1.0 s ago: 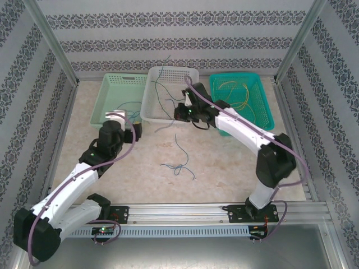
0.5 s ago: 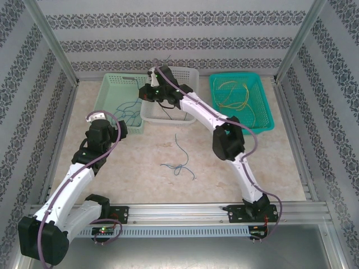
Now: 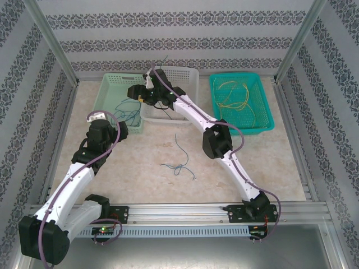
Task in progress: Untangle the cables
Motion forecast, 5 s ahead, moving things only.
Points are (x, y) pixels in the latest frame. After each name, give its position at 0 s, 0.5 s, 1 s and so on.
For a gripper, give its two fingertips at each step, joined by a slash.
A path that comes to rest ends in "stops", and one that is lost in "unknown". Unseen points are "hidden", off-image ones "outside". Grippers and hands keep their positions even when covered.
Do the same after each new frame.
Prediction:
blue cable: (179, 163) (179, 163) (179, 163) (179, 163) (169, 154) (143, 131) (116, 109) (115, 93) (116, 85) (120, 108) (123, 110)
robot's left gripper: (100, 130)/(121, 125) (118, 135)/(136, 134) (152, 152)/(165, 164) (157, 155)/(166, 168) (165, 161)/(165, 162) (147, 125)/(147, 125) (110, 85)/(110, 85) (96, 66)/(96, 66) (114, 83)/(114, 83) (114, 101)/(116, 101) (103, 107)/(122, 104)
robot's right gripper: (129, 95)/(139, 99) (129, 93)/(140, 97) (182, 101)/(193, 105) (196, 102)/(207, 107) (205, 102)/(216, 109) (213, 107)/(226, 112) (215, 110)/(229, 114) (218, 111)/(232, 116) (220, 113)/(234, 118) (220, 114)/(234, 119) (225, 119)/(241, 124)

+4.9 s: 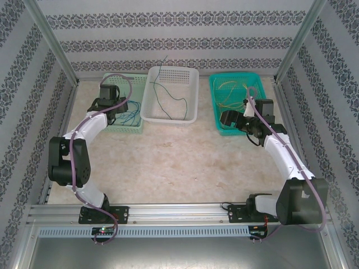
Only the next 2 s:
teal plastic basket: (241, 103) (240, 100) (238, 96) stops
yellow cables: (235, 98) (234, 96) (232, 92) stops
robot's left gripper: (107, 105)/(122, 103) (99, 113)/(119, 109) (102, 125)/(122, 124) (106, 122)/(126, 121) (106, 121)/(125, 121)
robot's right gripper: (223, 117)/(238, 122) (234, 124)/(253, 126) (234, 116)/(253, 117) stops

